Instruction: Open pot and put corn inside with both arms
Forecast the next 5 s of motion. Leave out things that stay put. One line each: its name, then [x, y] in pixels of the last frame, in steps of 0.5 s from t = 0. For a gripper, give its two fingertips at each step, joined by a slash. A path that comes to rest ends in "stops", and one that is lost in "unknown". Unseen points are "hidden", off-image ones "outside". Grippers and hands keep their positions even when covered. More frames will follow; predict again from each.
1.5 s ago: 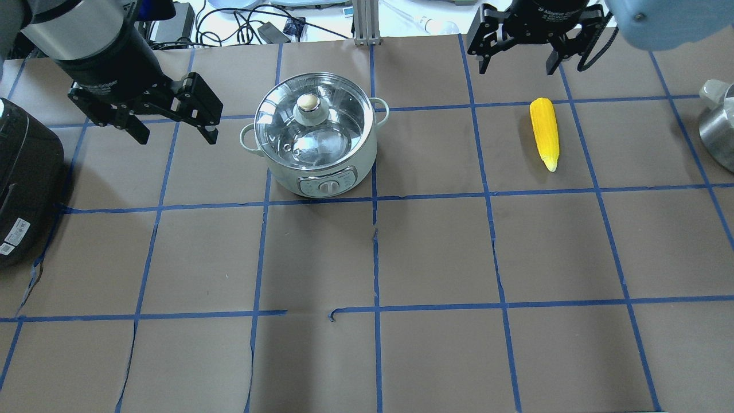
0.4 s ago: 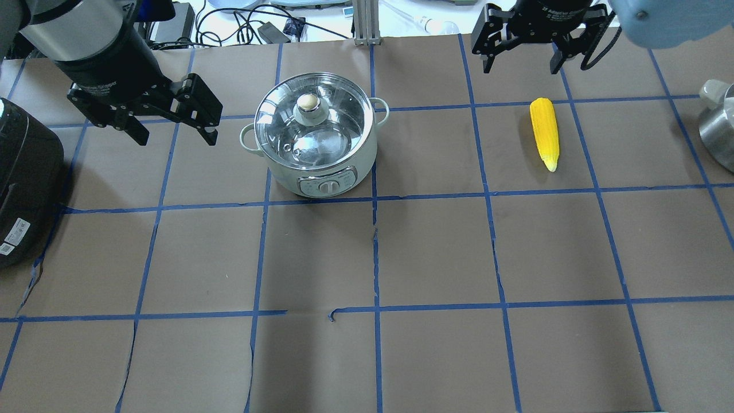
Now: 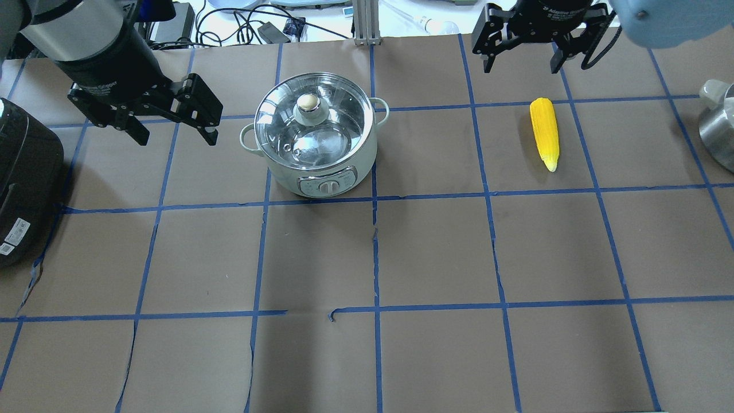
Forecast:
glass pot lid: [313, 120] [313, 120] [313, 120] [313, 120] [313, 120] [313, 120] [313, 120] [314, 120] [315, 119] [313, 107] [283, 92]
robot's left gripper: [150, 141]/[213, 140] [149, 141]/[212, 140] [148, 141]/[211, 140] [159, 135]/[221, 132] [223, 114]/[277, 108] [274, 109]/[321, 102] [287, 111]/[331, 105] [293, 113]/[330, 108] [301, 111]/[324, 107] [296, 94]/[321, 90] [267, 81]/[292, 78]
robot's right gripper: [489, 67]/[550, 68] [489, 67]/[550, 68] [490, 67]/[551, 68] [495, 66]/[556, 68] [500, 65]/[562, 66] [504, 63]/[565, 65] [507, 61]/[568, 63] [507, 61]/[568, 63] [510, 60]/[571, 62] [523, 61]/[586, 60] [546, 58]/[605, 59]

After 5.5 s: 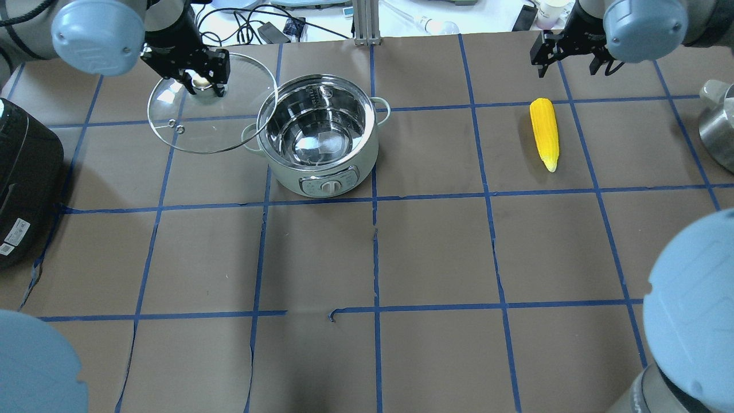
glass pot lid: [212, 102] [164, 131] [149, 171] [153, 199] stops
yellow corn cob: [545, 133] [545, 133] [545, 133] [547, 134] [551, 121] [488, 96] [395, 101] [334, 114] [322, 127] [325, 131] [324, 133]
robot's left gripper: [196, 90]/[221, 92] [145, 117]/[167, 121] [133, 161]/[153, 163] [135, 191]/[155, 192] [128, 187]/[159, 190] [105, 148]/[146, 153] [94, 103]/[143, 111] [134, 101]/[191, 105] [143, 107]/[200, 109] [147, 119]/[206, 116] [148, 123]/[208, 121]
robot's right gripper: [544, 72]/[591, 70] [533, 97]/[573, 94] [530, 120]/[567, 118] [536, 125]/[558, 124] [543, 110]/[556, 109] [479, 79]/[492, 77] [380, 79]/[395, 78] [319, 91]/[334, 92] [320, 107]/[334, 108] [319, 113]/[336, 114] [306, 109]/[346, 111]

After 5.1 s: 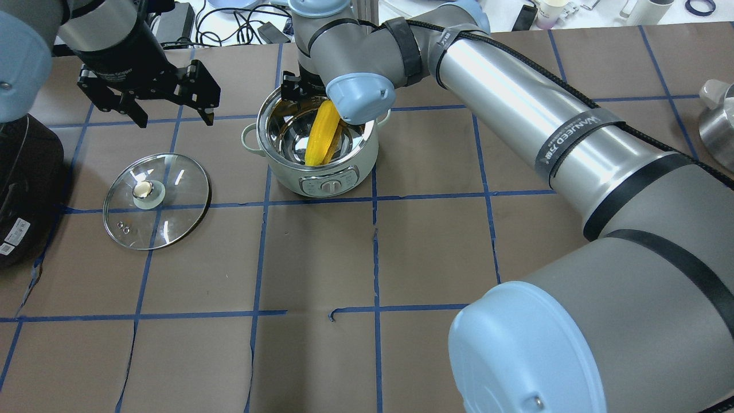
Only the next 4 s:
robot's left gripper: [148, 123]/[209, 121] [148, 121]/[209, 120] [161, 120]/[219, 116] stops
robot's right gripper: [305, 106]/[347, 108] [344, 70]/[393, 70] [447, 44]/[506, 43] [489, 69]/[553, 65] [485, 86]/[548, 81] [481, 84]/[544, 78] [482, 82]/[544, 76] stops

